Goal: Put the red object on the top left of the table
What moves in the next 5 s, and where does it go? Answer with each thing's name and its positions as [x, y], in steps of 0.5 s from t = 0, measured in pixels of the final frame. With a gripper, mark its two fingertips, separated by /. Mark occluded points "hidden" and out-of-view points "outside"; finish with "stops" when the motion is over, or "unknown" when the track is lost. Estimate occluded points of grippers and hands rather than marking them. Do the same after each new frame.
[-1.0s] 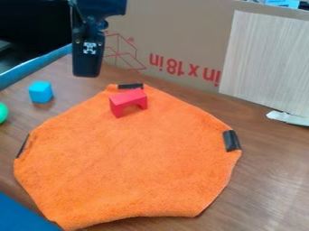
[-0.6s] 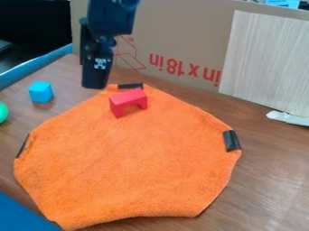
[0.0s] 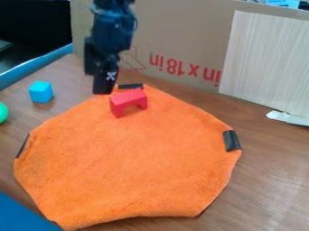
red arch block: [128, 102] [128, 102] [128, 102] [128, 102] [126, 103] [116, 94] [104, 77] [91, 66] [88, 70] [88, 81] [88, 81]
orange cloth: [126, 158] [126, 158] [126, 158] [126, 158] [125, 158] [122, 158] [119, 158] stops
black robot gripper: [102, 93]/[92, 74] [110, 98]/[100, 80] [123, 105]/[114, 87] [128, 112]/[120, 94] [124, 110]/[119, 96] [114, 99]/[108, 86] [101, 81]/[95, 69] [90, 70]/[83, 60] [86, 73]/[78, 64] [85, 84]/[76, 74] [85, 87]/[73, 76]

